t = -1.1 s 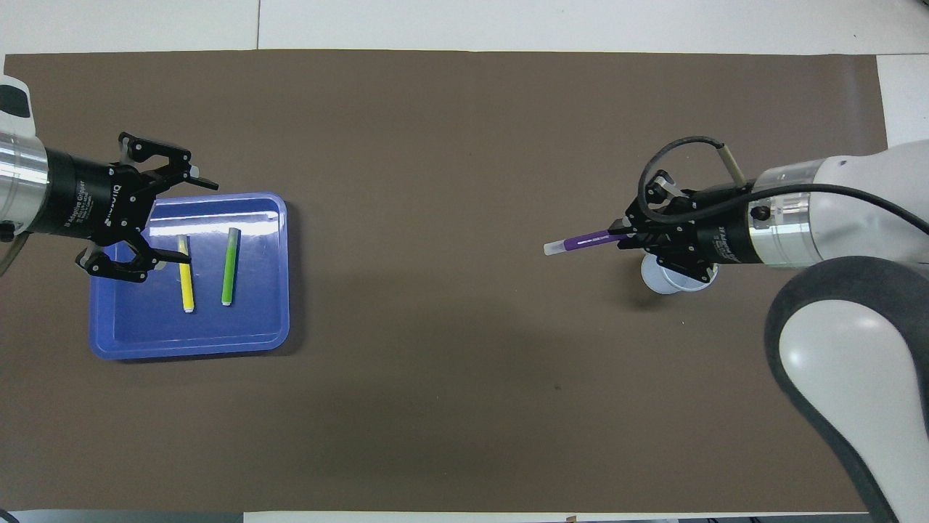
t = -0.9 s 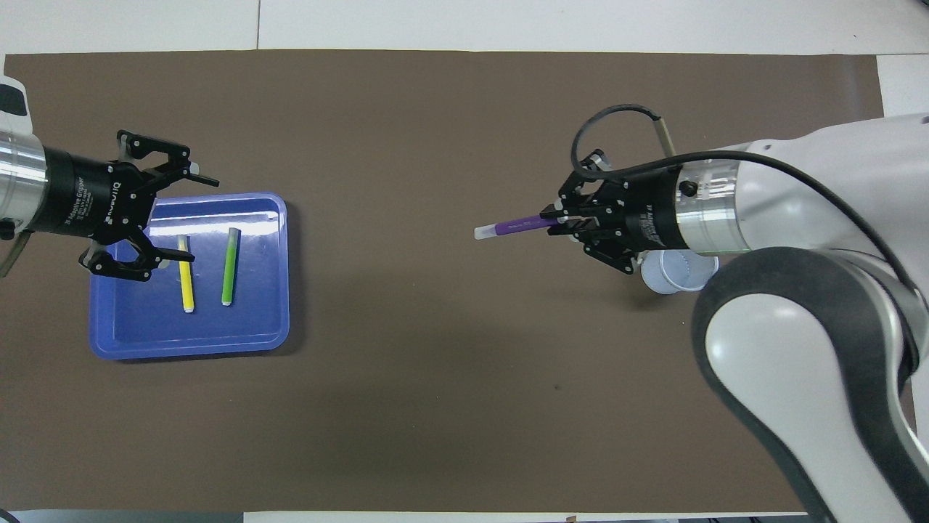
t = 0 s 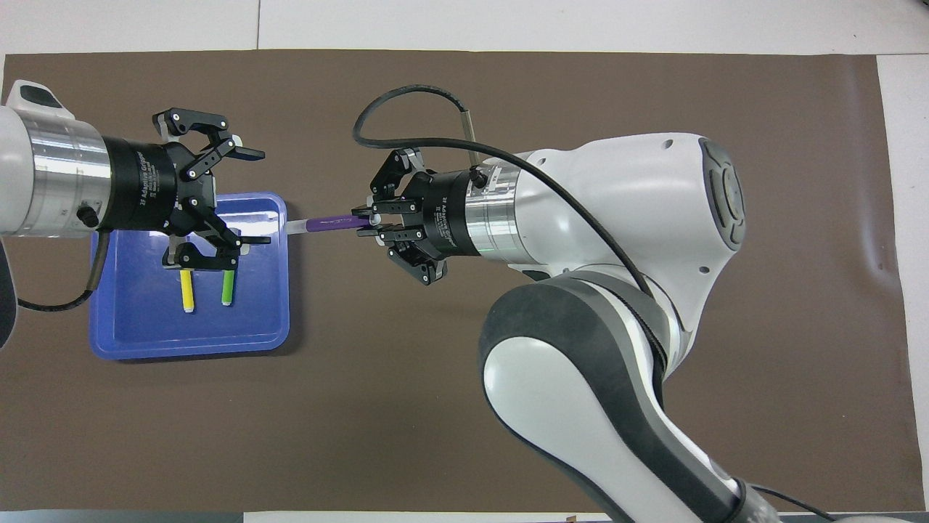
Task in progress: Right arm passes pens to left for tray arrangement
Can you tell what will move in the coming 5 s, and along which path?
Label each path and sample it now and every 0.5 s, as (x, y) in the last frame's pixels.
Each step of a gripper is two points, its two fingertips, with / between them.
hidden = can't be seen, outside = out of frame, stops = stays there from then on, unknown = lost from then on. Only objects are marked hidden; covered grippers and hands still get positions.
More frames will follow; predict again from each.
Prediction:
purple pen: (331, 224) (322, 228) (322, 228) (320, 228) (318, 228) (319, 227) (288, 220) (212, 246) (164, 283) (150, 288) (149, 283)
robot's left gripper: (265, 164)/(271, 241) (305, 195)/(312, 268) (306, 199)/(314, 252) (309, 204)/(316, 246) (316, 221)/(319, 236) (316, 222)/(318, 236) (299, 211)/(301, 225) (211, 235)/(209, 248) (156, 280)/(148, 287) (154, 278)/(145, 281) (156, 277)/(146, 279)
robot's right gripper: (358, 230)/(354, 215) (354, 232)/(350, 217) (353, 232)/(349, 217) (349, 236)/(345, 221) (348, 232)/(344, 216) (348, 232)/(344, 217) (382, 247)/(358, 188) (507, 237)/(464, 184) (686, 217)/(628, 193) (811, 211)/(745, 199) (862, 211)/(787, 200)

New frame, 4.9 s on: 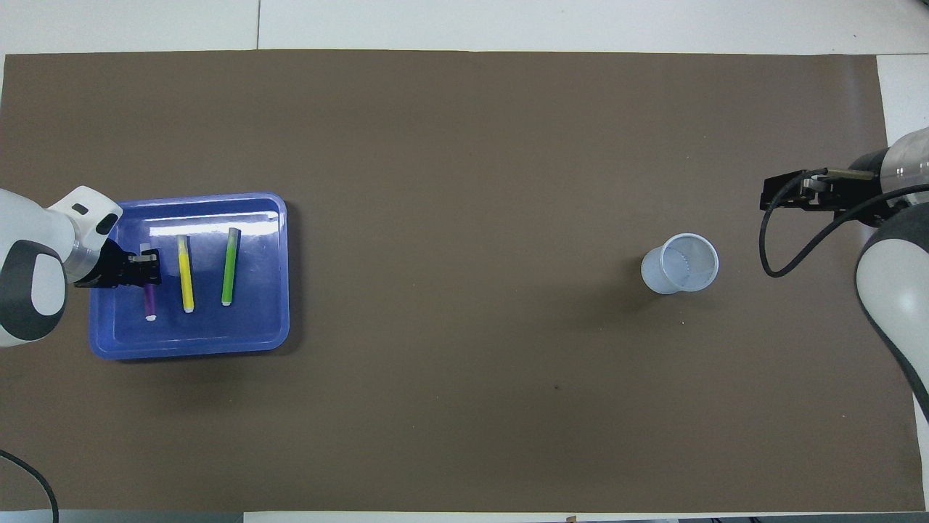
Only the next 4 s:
robot's left gripper: (156, 277)/(147, 280) (154, 277)/(136, 282) (163, 272)/(112, 284) (161, 269)/(110, 281) (150, 249)/(94, 259) (155, 246)/(98, 254) (165, 261)/(101, 268) (151, 285)/(81, 297) (117, 265)/(39, 278)
robot's right gripper: (853, 211)/(780, 200) (878, 214)/(800, 204) (876, 226)/(797, 218) (867, 229)/(788, 223) (882, 227)/(800, 220) (876, 230)/(795, 223) stops

